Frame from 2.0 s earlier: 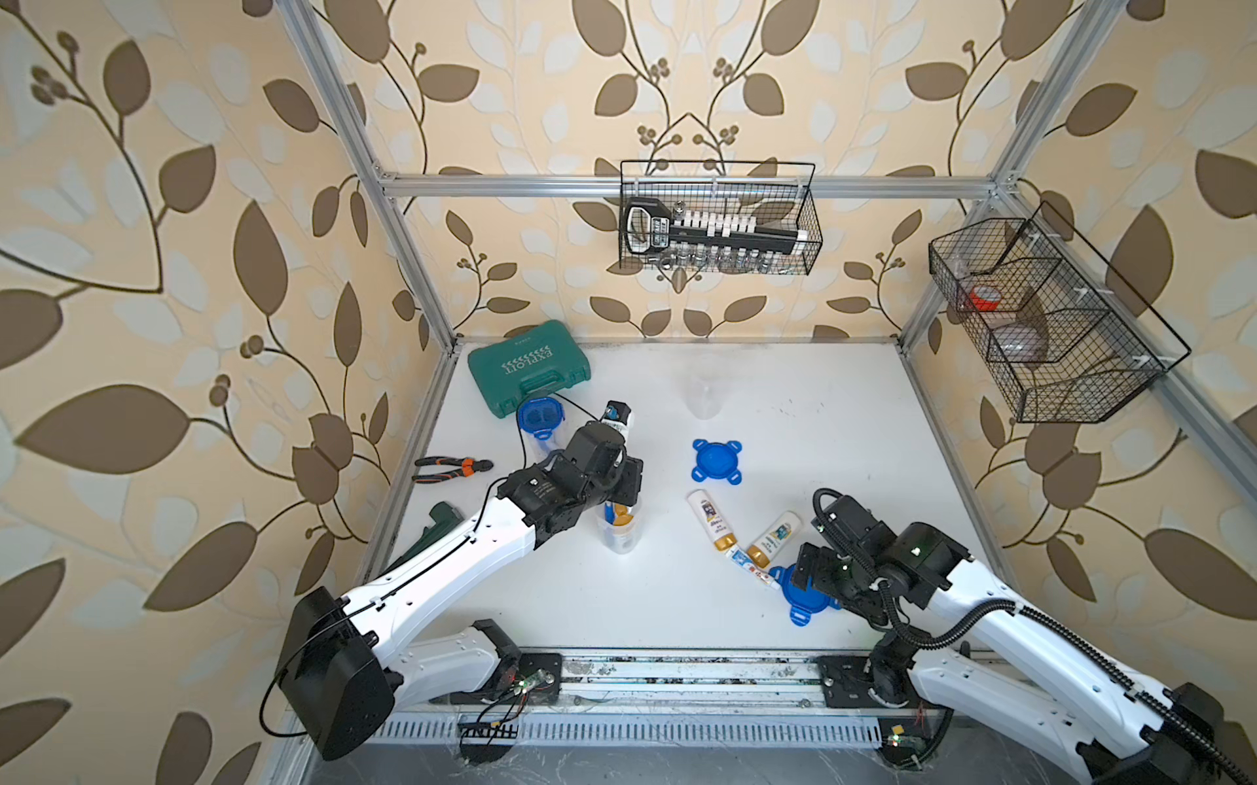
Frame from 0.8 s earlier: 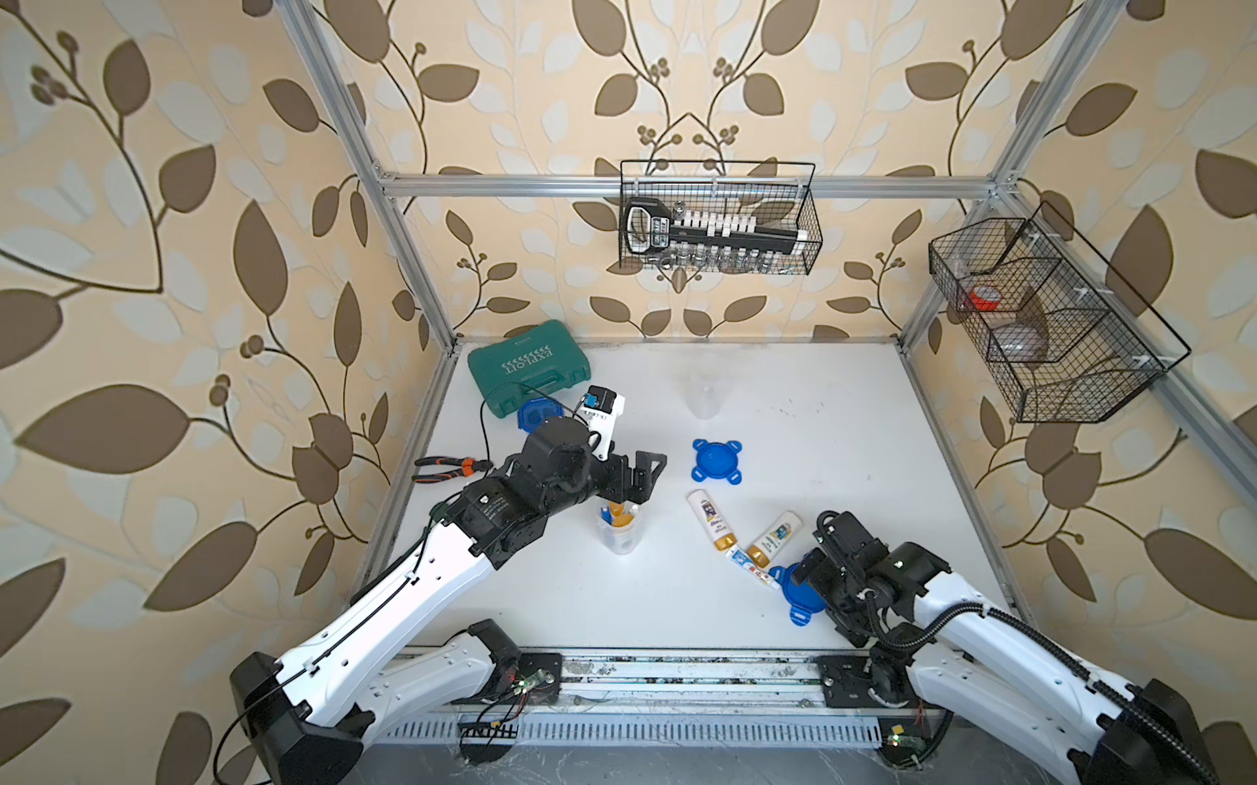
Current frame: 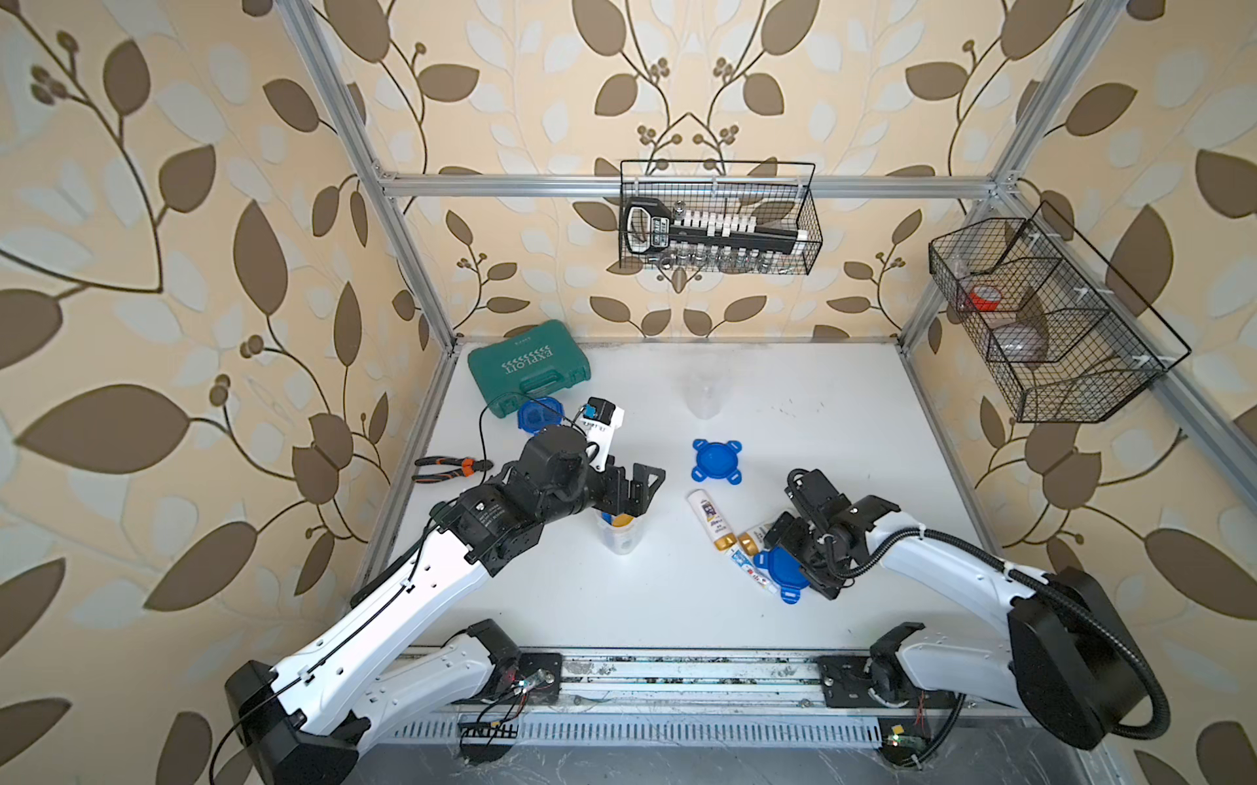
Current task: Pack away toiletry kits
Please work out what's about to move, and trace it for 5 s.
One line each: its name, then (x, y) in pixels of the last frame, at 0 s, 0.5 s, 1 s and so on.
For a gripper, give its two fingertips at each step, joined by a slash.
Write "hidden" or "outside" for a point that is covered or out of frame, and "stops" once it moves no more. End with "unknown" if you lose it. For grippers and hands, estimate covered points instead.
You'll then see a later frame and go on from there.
blue clip-on lid: (786, 569) (784, 557) (786, 555) (786, 551) (742, 512) (469, 620) (443, 563) (433, 555) stops
robot's left gripper: (616, 461)/(663, 475) (615, 462)/(663, 474) (614, 462)/(662, 474) (593, 468)/(644, 478) (550, 474)/(603, 470) (527, 502)/(579, 483) (507, 494)/(559, 471) (431, 530)/(474, 488) (410, 552)/(456, 512) (411, 546)/(458, 511) (403, 583)/(435, 534)
robot's right gripper: (769, 548)/(811, 585) (763, 541)/(809, 568) (769, 542)/(808, 566) (770, 536)/(809, 556) (717, 495)/(761, 494) (644, 491)/(675, 470) (667, 497)/(706, 482) (657, 501)/(699, 479) (673, 500)/(711, 480) stops

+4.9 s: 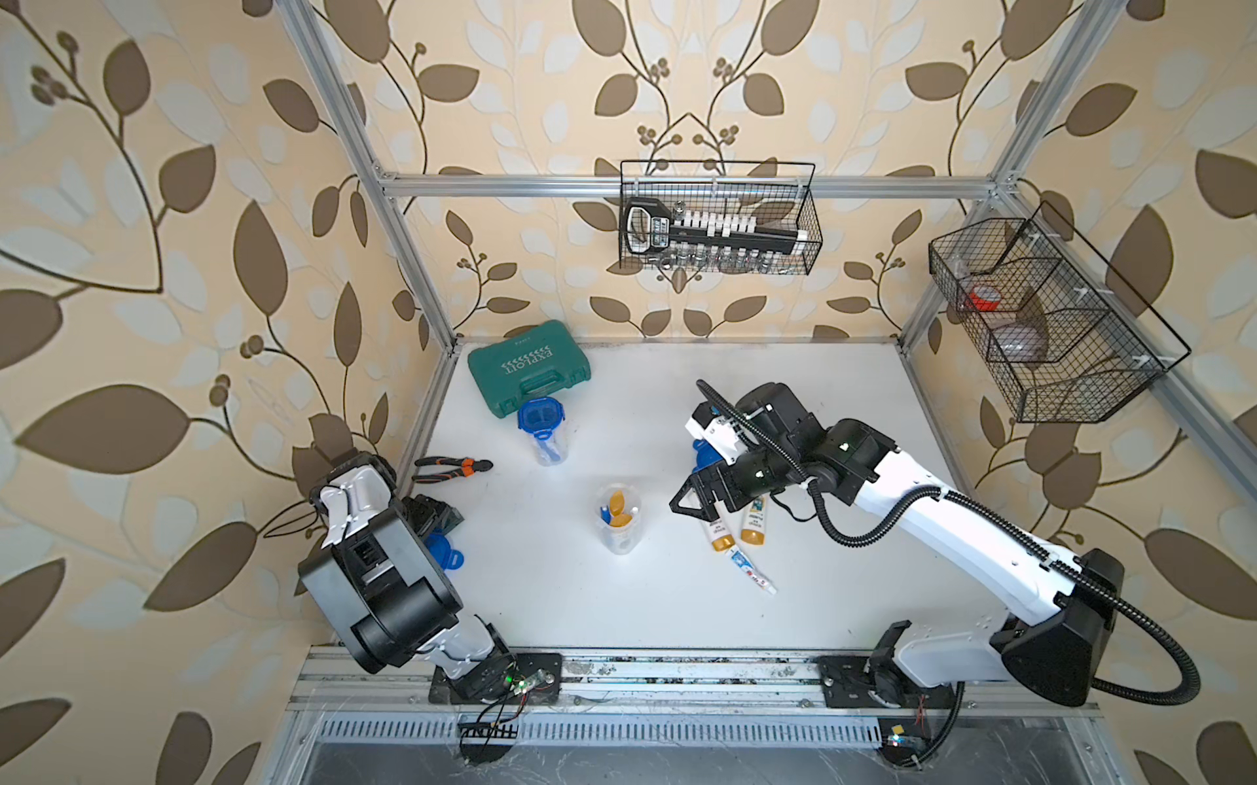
blue clip-on lid: (432, 549) (432, 551) (435, 553) (439, 553) (447, 553) (452, 553) (456, 550) (483, 542) (513, 536) stops
robot's left gripper: (403, 576)/(439, 529) (408, 582)/(430, 529) (420, 589)/(431, 535) (444, 584)/(461, 533) (477, 561)/(506, 515) (411, 551)/(447, 505) (425, 568)/(459, 523) (464, 556)/(498, 515) (492, 541)/(526, 499) (490, 519)/(535, 495) (486, 538)/(529, 508)
robot's right gripper: (673, 506)/(707, 487) (678, 501)/(712, 485) (683, 496)/(716, 481) (686, 491)/(720, 478) (708, 476)/(743, 470) (712, 488)/(747, 483) (718, 489)/(752, 484) (725, 485)/(759, 481) stops

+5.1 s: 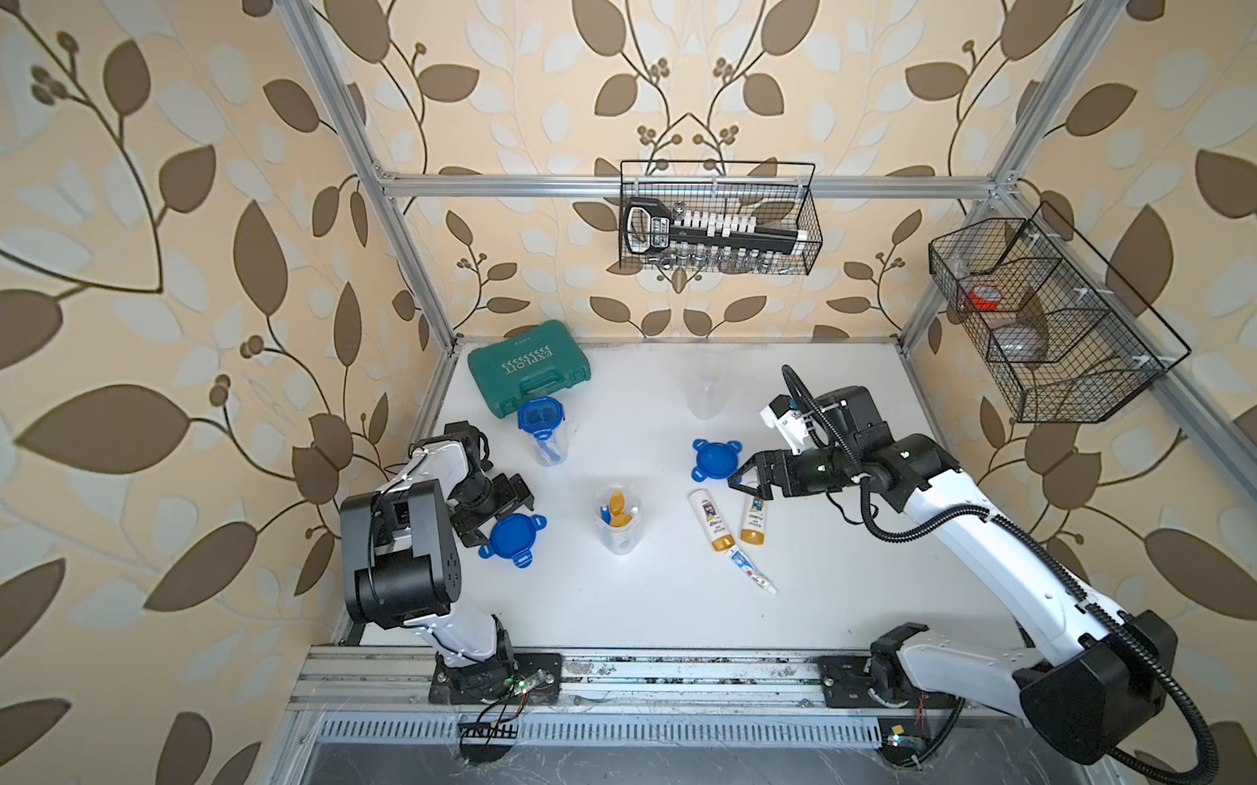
blue clip-on lid: (513, 536) (531, 546) (537, 553) (536, 558) (542, 561) (550, 562) (554, 560) (543, 542) (533, 525) (551, 513) (602, 509)
robot's left gripper: (489, 540)/(531, 509) (511, 552)/(546, 513) (517, 560)/(556, 522) (512, 566)/(555, 534) (522, 571)/(566, 540) (530, 578)/(577, 553) (536, 571)/(580, 547) (542, 564)/(582, 542) (516, 528)/(559, 508) (511, 517)/(559, 491) (580, 507)/(626, 488)

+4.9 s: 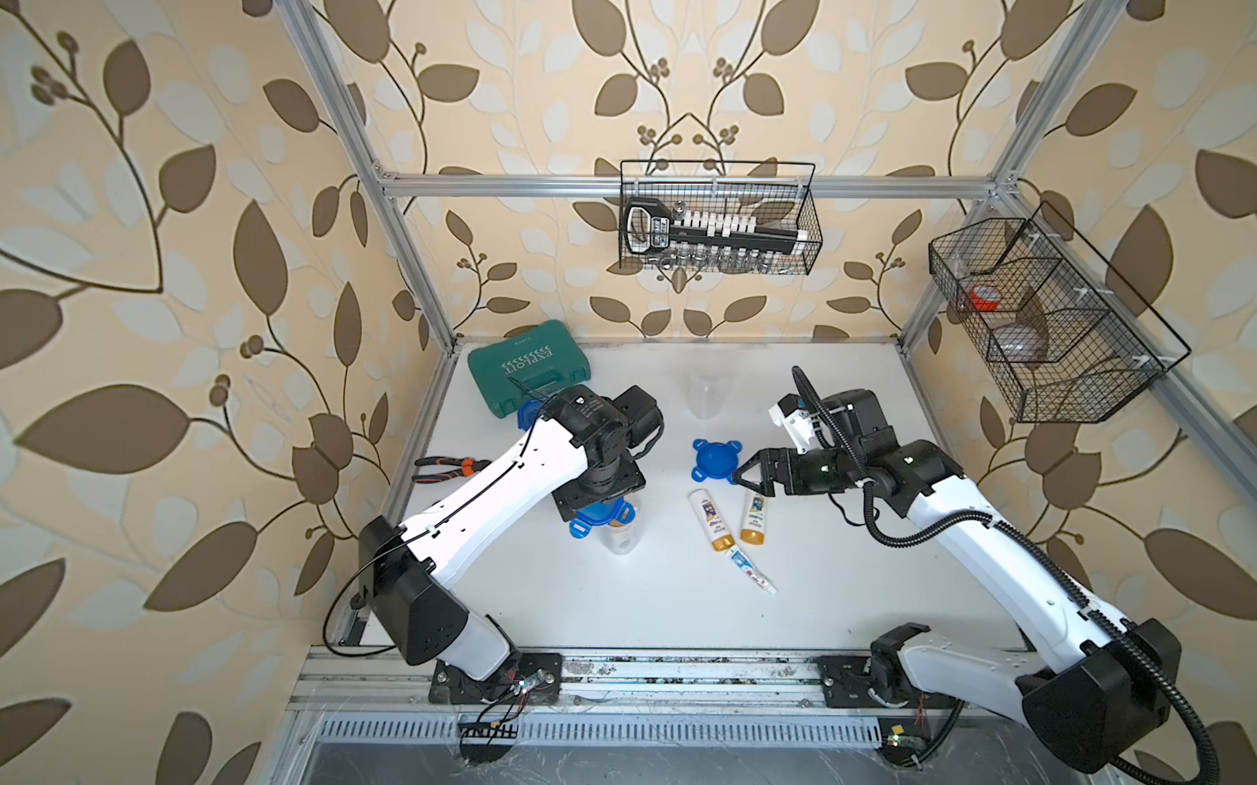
robot's left gripper: (572, 509)/(620, 488) (589, 500)/(636, 485) (593, 508)/(640, 496) stops

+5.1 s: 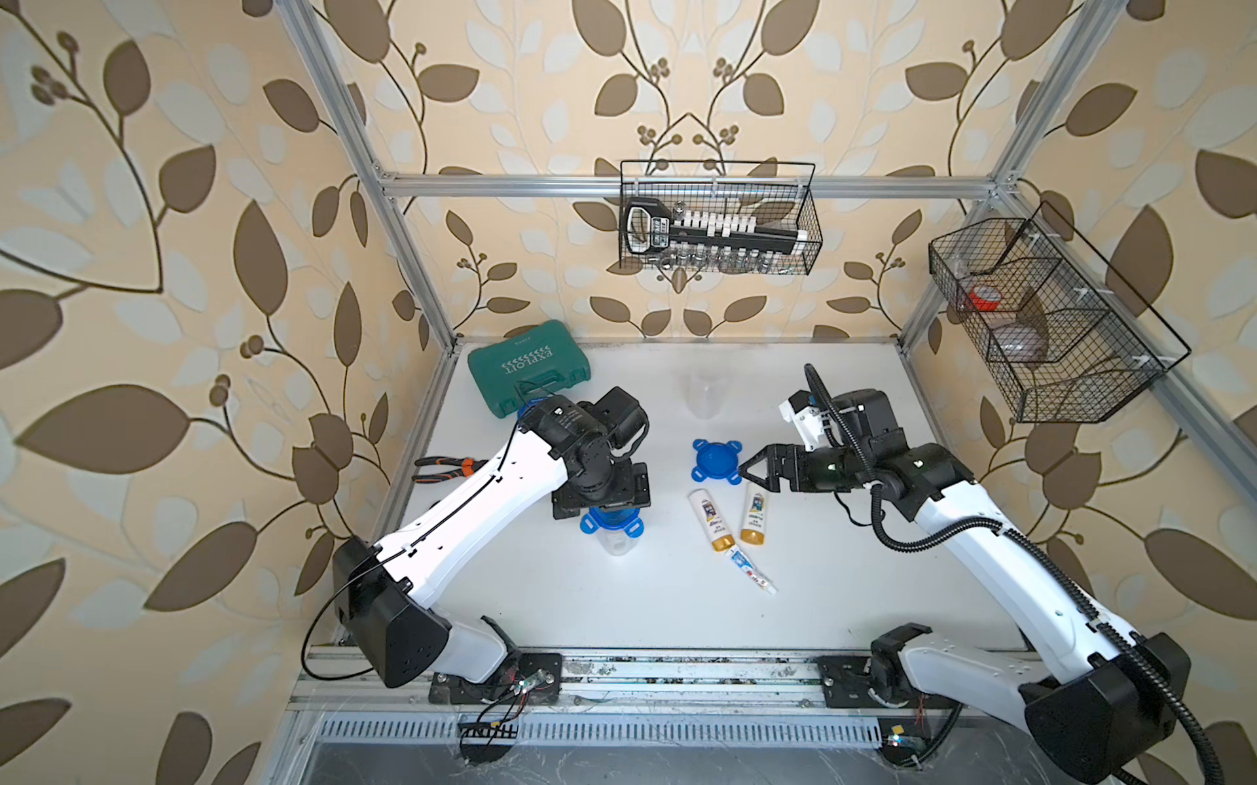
robot's left gripper: (582, 511)/(639, 503) (584, 471)/(626, 458) (603, 474)/(628, 470) (601, 497)/(615, 496) (601, 508)/(615, 507) (600, 509)/(615, 507) (598, 484)/(630, 482) stops
robot's right gripper: (741, 470)/(777, 472) (696, 499)/(728, 493) (666, 515)/(692, 510) (660, 521)/(693, 517) (658, 521)/(693, 517) (648, 524)/(679, 518) (646, 525)/(672, 520) (640, 527)/(664, 522) stops

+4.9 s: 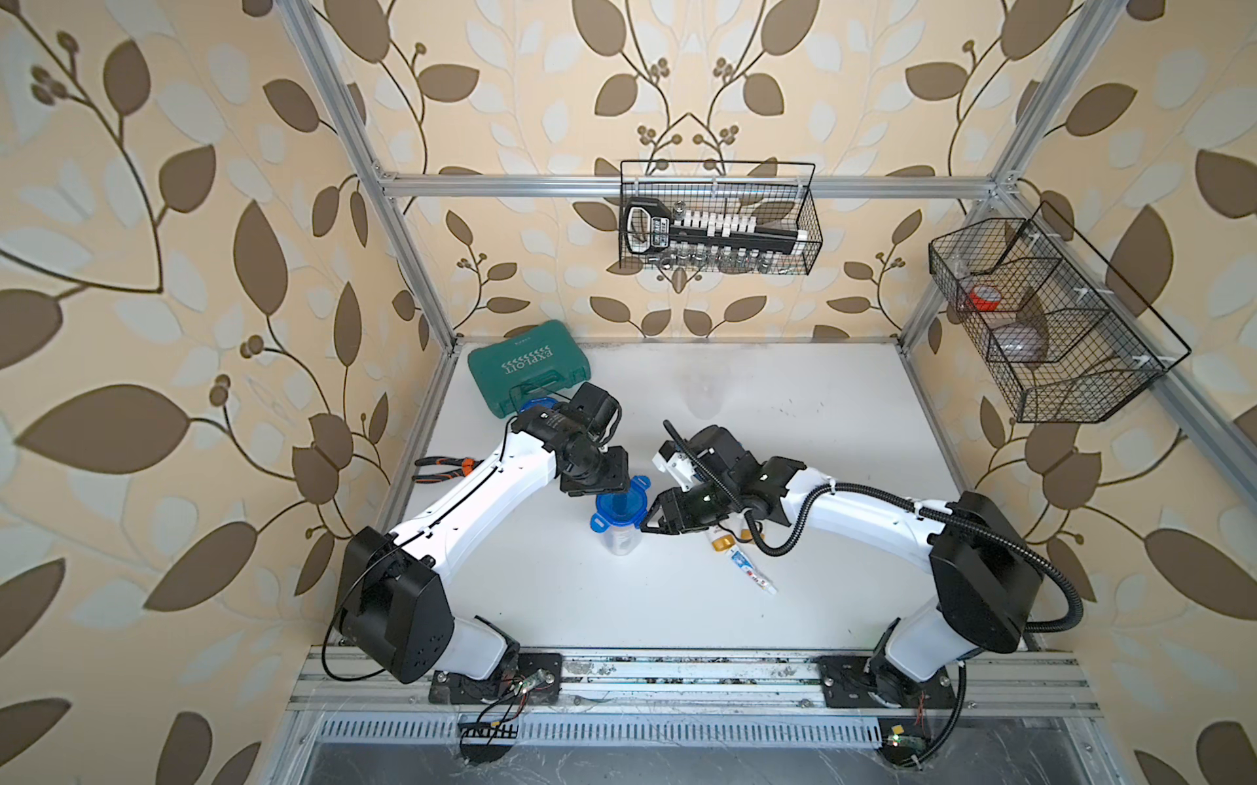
blue clip-on lid: (621, 504) (624, 508) (626, 512) (631, 526) stops
clear container with toiletries: (623, 522) (625, 526) (626, 530) (632, 541) stops
robot's left gripper: (601, 489)/(629, 487) (604, 491)/(631, 487) (604, 499)/(630, 495) (607, 517)/(632, 511) (609, 524)/(635, 515) (593, 525)/(624, 516) (599, 533)/(628, 524) (613, 532)/(638, 521) (585, 523)/(635, 509) (568, 567)/(621, 563) (589, 564)/(644, 562)
robot's right gripper: (642, 526)/(659, 524) (648, 524)/(661, 523) (649, 526)/(662, 525) (645, 513)/(658, 513) (654, 511)/(668, 511) (669, 504)/(688, 502) (641, 530)/(659, 525) (640, 531)/(656, 526) (645, 528)/(675, 521) (625, 462)/(651, 458) (624, 489)/(646, 484)

